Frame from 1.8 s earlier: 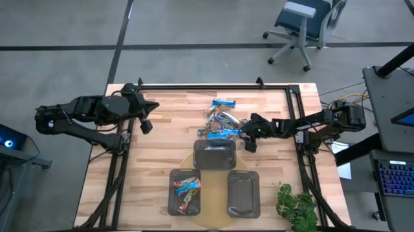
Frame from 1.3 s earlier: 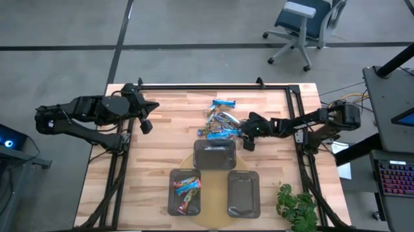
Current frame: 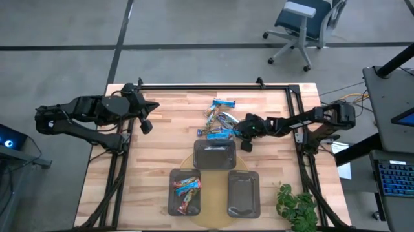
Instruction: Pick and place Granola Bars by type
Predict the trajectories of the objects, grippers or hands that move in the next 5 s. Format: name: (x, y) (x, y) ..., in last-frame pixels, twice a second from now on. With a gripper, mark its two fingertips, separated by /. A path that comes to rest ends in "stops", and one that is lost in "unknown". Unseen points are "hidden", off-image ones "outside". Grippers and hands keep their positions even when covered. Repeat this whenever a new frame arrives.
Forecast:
bright blue granola bar: (231, 131) (231, 127) (226, 118) (220, 119) (211, 129) (199, 147) (197, 153) (194, 159) (192, 165) (189, 172) (186, 179)
robot's left gripper: (159, 104)/(159, 104) (159, 104)/(159, 104) (159, 104)/(159, 104) (157, 108)/(157, 108) (153, 106)/(153, 106) (153, 106)/(153, 106) stops
robot's right gripper: (235, 136)/(236, 133) (235, 129)/(235, 126) (232, 118)/(232, 116) (224, 120)/(224, 117) (221, 133)/(221, 130) (206, 148)/(206, 145) (199, 162)/(198, 159) (200, 162)/(200, 160) (201, 164)/(200, 162) (202, 171)/(201, 168) (197, 178)/(197, 175)

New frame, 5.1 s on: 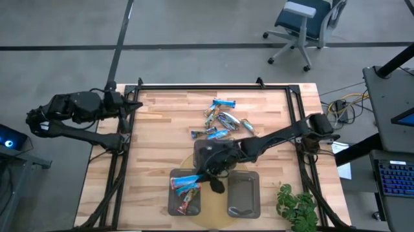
bright blue granola bar: (186, 180) (180, 188) (181, 191) (184, 190) stops
robot's left gripper: (150, 106)/(150, 106) (150, 106)/(150, 106) (148, 106)/(148, 106) (148, 107)/(148, 107) (148, 107)/(148, 107) (148, 107)/(148, 107) (148, 107)/(148, 107) (148, 107)/(148, 107) (151, 106)/(151, 106) (166, 114)/(166, 114) (172, 114)/(172, 114)
robot's right gripper: (195, 181)/(194, 178) (187, 191)/(186, 188) (193, 193)/(192, 190) (193, 191)/(193, 188) (192, 189)/(192, 186) (192, 188)/(192, 186) (191, 190)/(191, 183) (188, 179)/(188, 173) (208, 132)/(209, 128) (229, 120)/(229, 120) (240, 117)/(240, 117)

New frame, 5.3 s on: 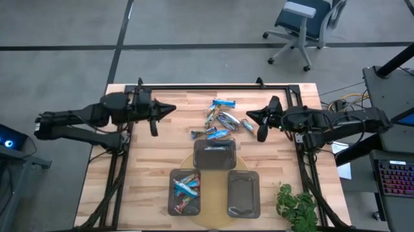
robot's left gripper: (177, 106)/(177, 106) (180, 92)/(180, 92) (177, 93)/(177, 93) (173, 95)/(173, 95) (177, 89)/(177, 89) (188, 88)/(188, 88) (203, 93)/(203, 93) (212, 104)/(212, 105) (214, 108)/(215, 115) (215, 116)/(216, 124) (218, 127)/(219, 134)
robot's right gripper: (246, 113)/(246, 113) (247, 107)/(247, 107) (246, 102)/(246, 102) (240, 93)/(243, 89) (237, 91)/(239, 87) (242, 91)/(242, 91) (244, 94)/(244, 94) stops

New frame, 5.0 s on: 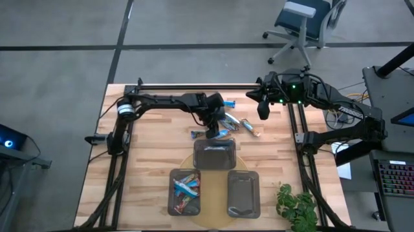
bright blue granola bar: (219, 135) (219, 135) (219, 135) (219, 135) (219, 135) (219, 135) (218, 135) (217, 135) (217, 133) (216, 129) (211, 126)

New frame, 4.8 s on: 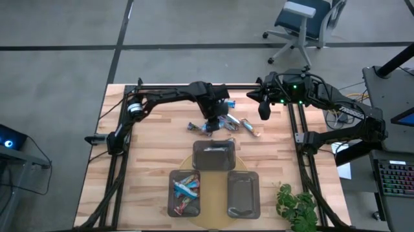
bright blue granola bar: (214, 126) (206, 126) (195, 113) (183, 145) (178, 170) (183, 185) (187, 195) (187, 198) (186, 200) stops
robot's left gripper: (216, 126)/(217, 128) (209, 126)/(209, 129) (198, 111)/(198, 114) (181, 133)/(180, 136) (183, 176)/(182, 179) (187, 189)/(186, 192) (189, 195)/(188, 197) (188, 197)/(187, 200) (188, 196)/(186, 202) (188, 196)/(185, 204) (185, 193)/(183, 195)
robot's right gripper: (247, 95)/(247, 95) (256, 94)/(256, 94) (258, 101)/(258, 101) stops

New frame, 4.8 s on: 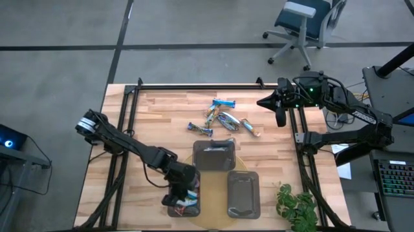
robot's left gripper: (187, 197)/(185, 201) (184, 179)/(183, 180) (183, 155)/(183, 155) (176, 110)/(176, 110) (185, 99)/(185, 99) stops
robot's right gripper: (256, 103)/(256, 103) (256, 103)/(256, 103) (256, 103)/(256, 103) (257, 102)/(257, 102) (256, 98)/(256, 98) (256, 98)/(256, 98) (254, 92)/(254, 92) (248, 83)/(250, 79) (240, 82)/(244, 72) (234, 90)/(235, 81) (231, 97)/(231, 88)

